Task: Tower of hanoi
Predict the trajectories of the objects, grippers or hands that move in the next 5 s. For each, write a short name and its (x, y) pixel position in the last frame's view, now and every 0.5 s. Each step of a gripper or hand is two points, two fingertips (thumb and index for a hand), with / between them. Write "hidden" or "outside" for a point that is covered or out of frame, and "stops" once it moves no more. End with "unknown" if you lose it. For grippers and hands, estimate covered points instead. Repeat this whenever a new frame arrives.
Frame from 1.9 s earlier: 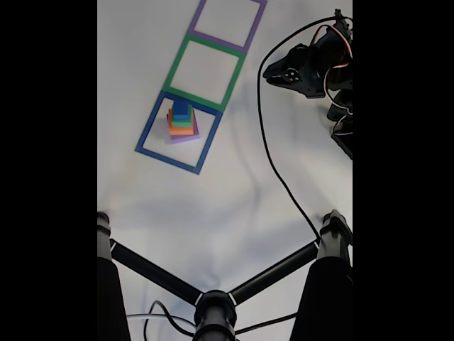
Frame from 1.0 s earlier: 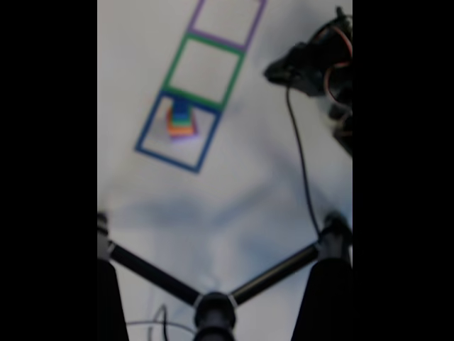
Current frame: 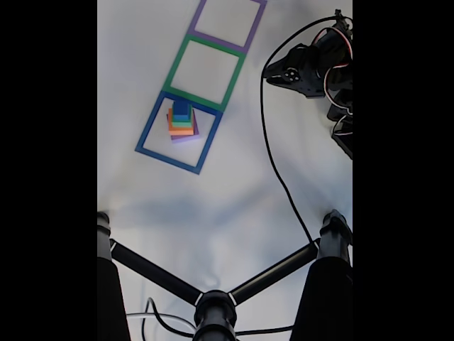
small blue cube: (181, 109) (181, 109) (181, 110) (181, 94) (177, 45) hidden hidden hidden hidden hidden hidden
green block: (182, 116) (182, 116) (182, 116) (182, 100) (196, 33) (224, 1) (226, 1) stops
orange block: (181, 121) (181, 121) (181, 121) (181, 107) (195, 41) (222, 8) (224, 7) stops
large purple block: (183, 127) (183, 127) (183, 127) (182, 113) (194, 48) (221, 14) (223, 14) stops
human hand: outside (210, 115)/(154, 125) (203, 128)/(168, 138) (200, 116)/(165, 122) (213, 54)/(176, 51) (238, 20)/(201, 15) outside outside outside outside outside

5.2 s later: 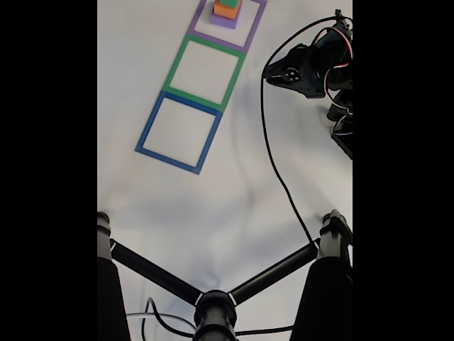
black robot gripper: (263, 76)/(267, 81) (263, 76)/(267, 81) (263, 76)/(266, 81) (260, 75)/(263, 80) (251, 30)/(252, 34) (245, 0)/(245, 3) outside outside outside (230, 0)/(225, 1) (222, 0)/(218, 4)

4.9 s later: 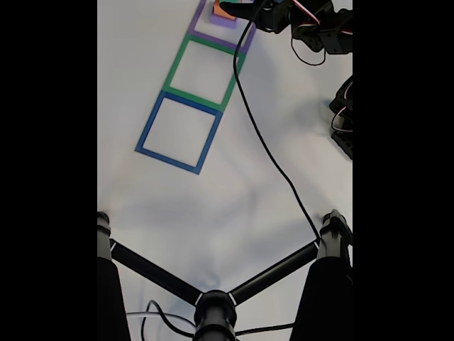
black robot gripper: (223, 0)/(220, 5) (219, 0)/(214, 0) (217, 0)/(211, 0) (217, 0)/(211, 0) (219, 0)/(214, 0) (219, 0)/(216, 0) outside outside outside (207, 53)/(200, 68) (202, 55)/(196, 70)

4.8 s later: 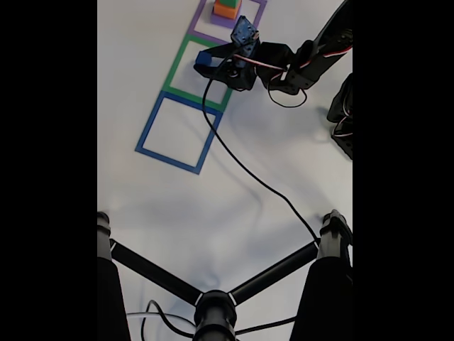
small blue cube: (204, 59) (207, 67) stops
black robot gripper: (201, 53)/(194, 67) (204, 60)/(198, 74) (199, 53)/(189, 74) (217, 28)/(207, 45) (250, 6)/(243, 15) (248, 0)/(243, 9) (223, 0)/(216, 0) (222, 0)/(216, 6) (219, 0)/(212, 9) (217, 0)/(210, 8) (219, 0)/(213, 3)

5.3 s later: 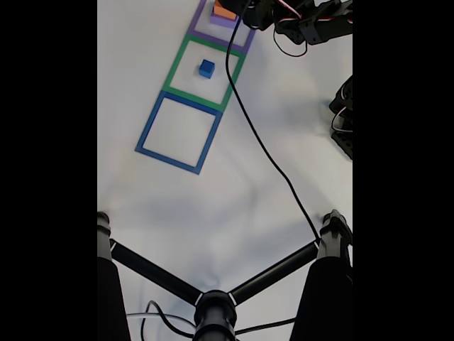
green block: hidden hidden hidden hidden (231, 52) (196, 89) (186, 112) (186, 123) (185, 128) stops
black robot gripper: (220, 0)/(215, 0) outside outside outside (232, 39)/(223, 65) (194, 77)/(189, 101) (182, 100)/(180, 123) (183, 112)/(182, 134) (181, 116)/(180, 141) (198, 94)/(197, 117) (230, 59)/(227, 72)

